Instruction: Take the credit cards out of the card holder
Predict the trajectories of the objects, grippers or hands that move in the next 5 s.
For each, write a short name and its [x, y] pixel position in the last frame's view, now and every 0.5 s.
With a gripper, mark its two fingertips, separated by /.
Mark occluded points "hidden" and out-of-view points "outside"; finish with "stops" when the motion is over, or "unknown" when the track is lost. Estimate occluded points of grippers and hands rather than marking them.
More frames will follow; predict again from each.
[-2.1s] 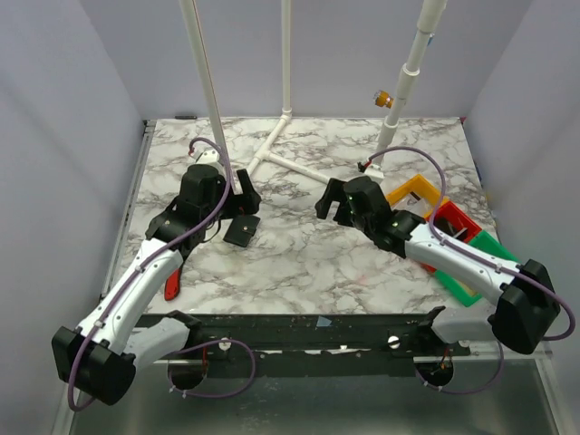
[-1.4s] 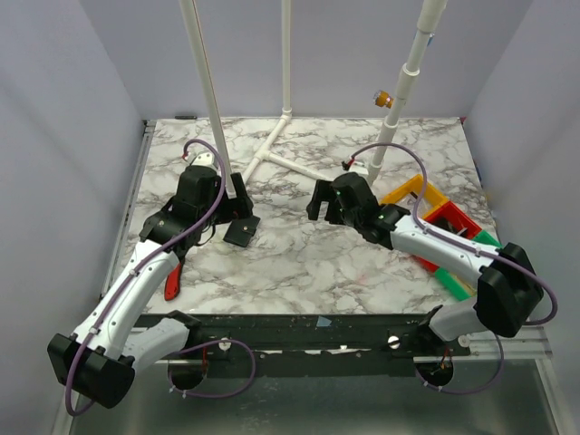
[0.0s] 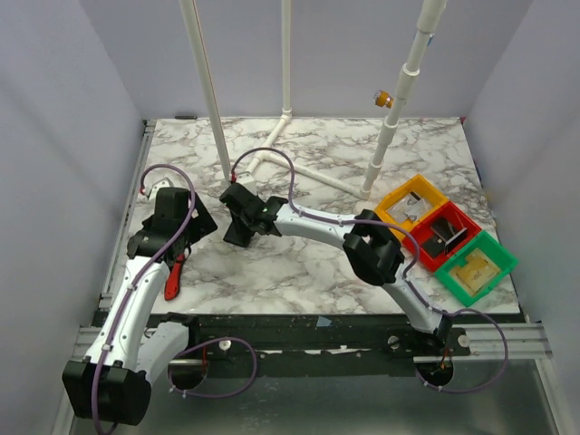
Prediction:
black card holder: [241, 231] [244, 234] [254, 241] [260, 244] [261, 244] [268, 245] [281, 247] [289, 249] stops
robot's left gripper: [179, 239]/[209, 223] [178, 241]/[207, 224] [193, 249]/[220, 234] [220, 251]/[239, 242] [243, 235]/[243, 235] [256, 242]/[256, 242] [274, 250]/[274, 250] [273, 246]/[274, 246] [276, 235]/[279, 234] [280, 239]/[280, 239] [278, 239]/[278, 239]
robot's right gripper: [239, 227]/[251, 224] [243, 228]/[246, 226] [261, 238]/[261, 238] [275, 237]/[275, 237] [284, 245]/[284, 245] [290, 241]/[290, 241] [297, 234]/[297, 234] [299, 224]/[307, 223] [288, 243]/[296, 240] stops

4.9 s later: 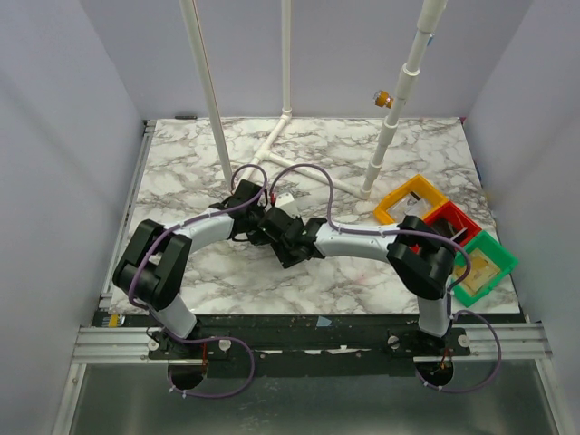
robot's right gripper: [289, 242]/[295, 240] [291, 242]/[294, 241] [291, 243]/[300, 239] [284, 248]/[293, 244] [288, 245]/[296, 241] [293, 241]/[301, 238] [290, 241]/[299, 238] [293, 237]/[295, 236] [294, 234]/[294, 234] [301, 225]/[303, 224] [309, 230]/[310, 230]

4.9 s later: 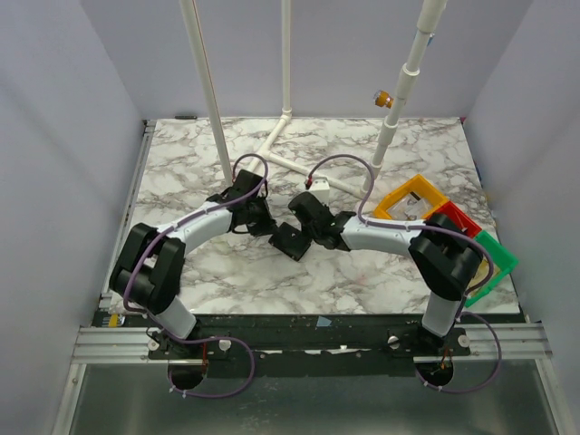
robot's right gripper: [308, 225]/[309, 225] [304, 249]/[305, 249] [294, 243]/[302, 241] [282, 239]/[293, 234] [284, 242]/[294, 236] [286, 242]/[292, 239] [290, 241]/[290, 241] [288, 250]/[293, 248] [284, 250]/[292, 245] [286, 246]/[292, 242] [286, 243]/[288, 241]

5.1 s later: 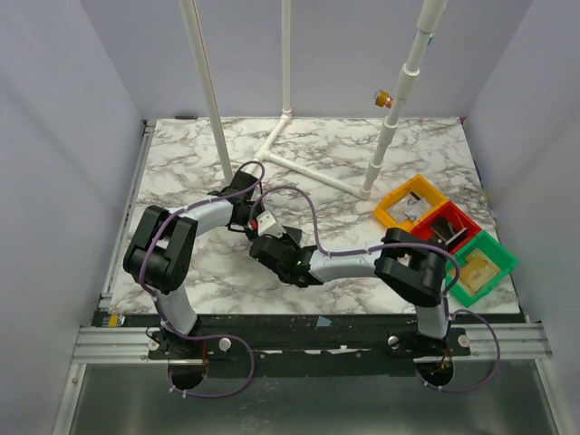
black card holder: [284, 241] [284, 241] [284, 241] [284, 241] [284, 241] [284, 241] [284, 241] [287, 237] [270, 247] stops
robot's left gripper: [277, 240]/[277, 240] [277, 240]/[277, 240] [277, 240]/[277, 240] [277, 240]/[277, 240] [277, 240]/[277, 240] [277, 240]/[277, 240] [278, 239]/[278, 239] [279, 239]/[279, 239] [262, 248]/[262, 247] [242, 243]/[243, 242] [242, 245]/[243, 245]
robot's right gripper: [287, 241]/[288, 241] [289, 239]/[293, 237] [292, 241]/[299, 238] [293, 246]/[300, 242] [291, 247]/[297, 243] [293, 243]/[295, 242] [298, 234]/[298, 234] [300, 232]/[302, 232] [278, 231]/[286, 227] [266, 245]/[276, 238] [267, 243]/[278, 237]

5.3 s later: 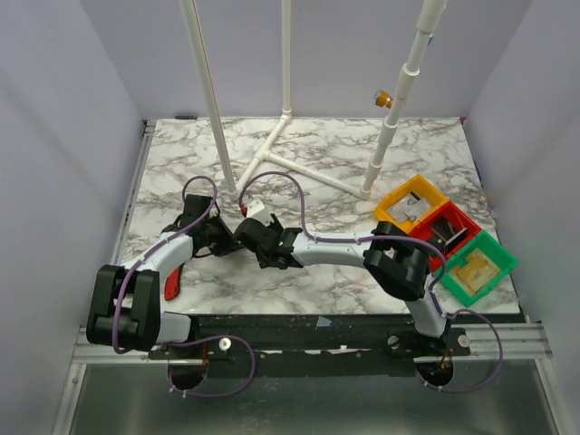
black card holder: [270, 248] [270, 248] [271, 247] [271, 246] [270, 246] [270, 246] [270, 246] [271, 246] [276, 243] [282, 240] [298, 240]
robot's left gripper: [243, 245]/[243, 244] [246, 245]/[247, 245] [268, 241]/[268, 241] [272, 240]/[272, 240] [262, 230]/[263, 230] [256, 235]/[256, 235] [252, 239]/[252, 239] [252, 239]/[252, 239] [254, 240]/[257, 238] [261, 244]/[263, 242] [265, 242]/[267, 242]
robot's right gripper: [267, 244]/[278, 238] [273, 241]/[273, 241] [275, 239]/[275, 239] [288, 234]/[288, 234] [291, 224]/[292, 224] [270, 241]/[284, 236] [278, 239]/[287, 236] [285, 234]/[285, 234] [284, 218]/[284, 218] [295, 223]/[295, 223] [333, 236]/[333, 236]

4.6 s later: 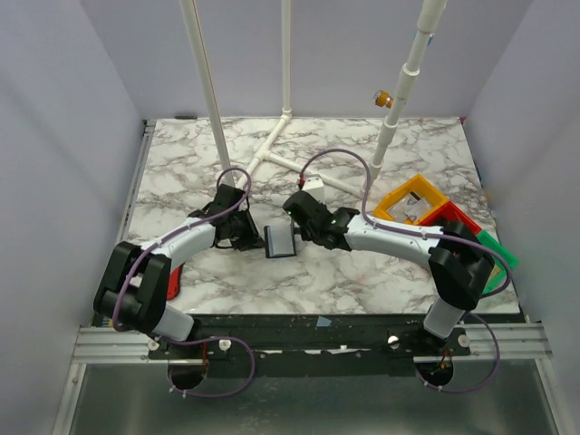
black card holder: [283, 240] [298, 240] [295, 239] [298, 239] [302, 239] [302, 238] [312, 239] [314, 239] [299, 238] [291, 240] [290, 242]
robot's left gripper: [262, 245]/[264, 243] [267, 240]/[268, 239] [272, 239]/[272, 239] [279, 240]/[279, 240] [288, 240]/[288, 240] [292, 240]/[292, 240] [293, 240]/[293, 240] [296, 238]/[296, 238] [283, 242]/[283, 242] [267, 241]/[267, 241] [266, 246]/[266, 246]
robot's right gripper: [310, 226]/[310, 226] [332, 237]/[332, 237] [330, 236]/[330, 236] [327, 233]/[327, 233] [329, 233]/[329, 233] [323, 221]/[330, 220] [313, 220]/[318, 220] [324, 235]/[328, 235] [306, 230]/[309, 230] [300, 235]/[303, 235] [290, 239]/[303, 237]

